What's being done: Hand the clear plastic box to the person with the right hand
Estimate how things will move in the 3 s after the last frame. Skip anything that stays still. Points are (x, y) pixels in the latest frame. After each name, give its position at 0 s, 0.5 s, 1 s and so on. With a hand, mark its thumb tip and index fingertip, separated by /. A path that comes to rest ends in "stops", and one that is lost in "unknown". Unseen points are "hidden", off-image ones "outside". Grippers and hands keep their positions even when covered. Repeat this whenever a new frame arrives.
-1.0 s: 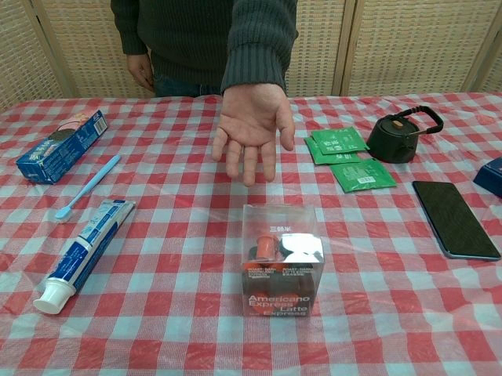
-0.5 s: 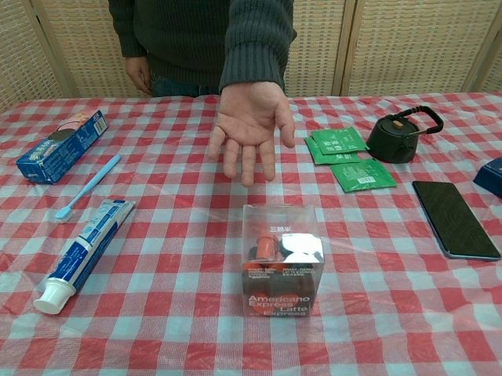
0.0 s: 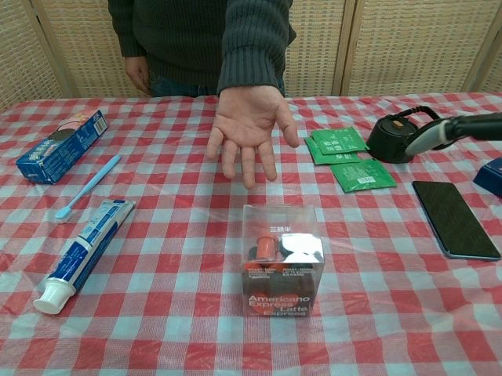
clear plastic coffee box: (280, 262) (280, 262) (263, 263) (238, 220) (227, 129) (235, 86) (240, 78)
five-fingered robot hand: (500, 239)/(407, 152) (398, 288)/(302, 199) (314, 284)/(246, 209) (262, 237)/(209, 165) (246, 136)/(205, 67) (256, 96)/(212, 11) (353, 54)/(300, 1)
human hand on the right: (295, 145)/(272, 179) (291, 149)/(273, 181) (291, 151)/(271, 182) (289, 152)/(267, 178) (284, 152)/(260, 168) (280, 148)/(261, 157) (281, 139)/(265, 149)

